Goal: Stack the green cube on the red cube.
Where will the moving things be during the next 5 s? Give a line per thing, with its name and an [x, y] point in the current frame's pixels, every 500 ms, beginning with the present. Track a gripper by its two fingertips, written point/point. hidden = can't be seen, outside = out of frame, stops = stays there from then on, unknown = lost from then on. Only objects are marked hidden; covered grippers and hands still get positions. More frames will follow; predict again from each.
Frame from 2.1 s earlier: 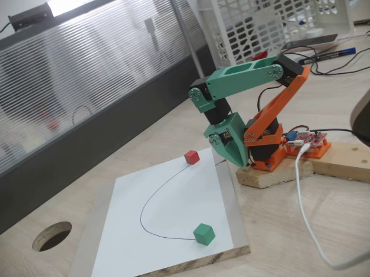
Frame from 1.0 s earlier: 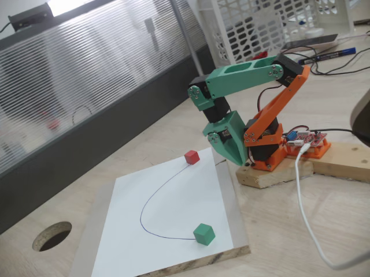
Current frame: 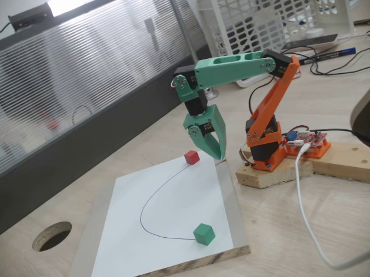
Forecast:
green robot gripper: [220, 160]/[224, 159] [222, 167]/[225, 165] [226, 175]/[229, 173] [236, 182]/[239, 181] [225, 193]/[227, 191] [212, 211]/[214, 209] [207, 220]/[209, 218] [205, 220]/[208, 218] [204, 220]/[207, 218] [204, 221]/[208, 218] [203, 224]/[212, 212]

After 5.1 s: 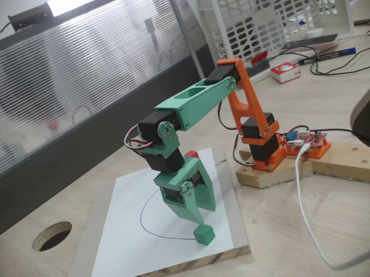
green robot gripper: [203, 225]/[213, 211] [201, 230]/[214, 212] [205, 236]/[218, 217] [205, 238]/[218, 218] [204, 239]/[217, 219] [203, 241]/[216, 221] [202, 244]/[215, 224] [201, 246]/[214, 227] [200, 247]/[213, 229] [204, 247]/[217, 228] [206, 247]/[219, 227]

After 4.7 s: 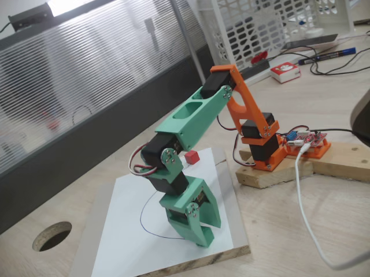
green cube: [203, 237] [203, 237] [203, 237] [203, 237] [203, 237] [204, 236] [203, 235] [200, 232] [198, 230] [200, 223] [202, 220]
green robot gripper: [206, 247]/[219, 227] [206, 247]/[219, 227] [207, 248]/[220, 228] [207, 248]/[219, 228] [206, 248]/[219, 228] [207, 245]/[218, 230] [206, 242]/[215, 231] [203, 239]/[213, 229] [201, 237]/[211, 226] [203, 229]/[213, 219] [205, 227]/[215, 217]

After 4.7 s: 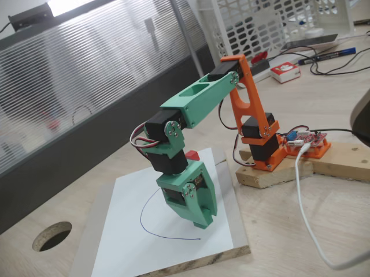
green cube: [202, 218] [201, 221] [200, 224] [199, 226] [200, 225] [200, 225] [199, 226] [199, 227] [198, 226] [191, 224] [181, 230]
green robot gripper: [205, 225]/[215, 215] [204, 228]/[214, 218] [203, 231]/[213, 221] [203, 232]/[213, 222] [203, 232]/[213, 222] [203, 232]/[213, 222] [202, 232]/[212, 222] [202, 233]/[213, 223] [201, 232]/[211, 222] [193, 231]/[203, 220] [183, 237]/[194, 227]

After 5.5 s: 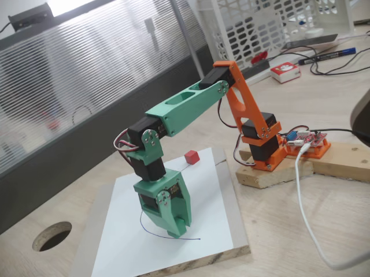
green cube: [176, 228] [163, 228] [150, 226] [146, 220] [143, 218] [137, 216] [140, 206] [142, 198] [146, 192] [150, 185] [155, 179]
green robot gripper: [177, 234]/[188, 225] [163, 234]/[174, 225] [150, 232]/[162, 224] [145, 226]/[157, 218] [142, 224]/[154, 217] [136, 222]/[148, 215] [137, 212]/[149, 206] [138, 204]/[150, 199] [141, 198]/[153, 194] [145, 191]/[157, 187] [150, 185]/[161, 181]

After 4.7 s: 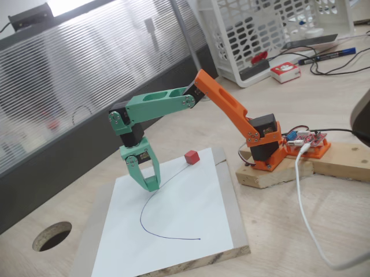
green cube: [152, 184] [157, 177] [161, 171] [168, 167] [170, 165] [174, 164] [176, 165] [177, 164] [181, 162] [183, 159] [182, 158]
green robot gripper: [147, 189]/[159, 185] [151, 182]/[163, 178] [156, 176]/[167, 172] [162, 173]/[174, 168] [165, 171]/[177, 167] [168, 170]/[180, 165] [170, 170]/[182, 165] [170, 170]/[182, 165] [175, 168]/[187, 163] [176, 164]/[189, 159] [176, 163]/[189, 158]

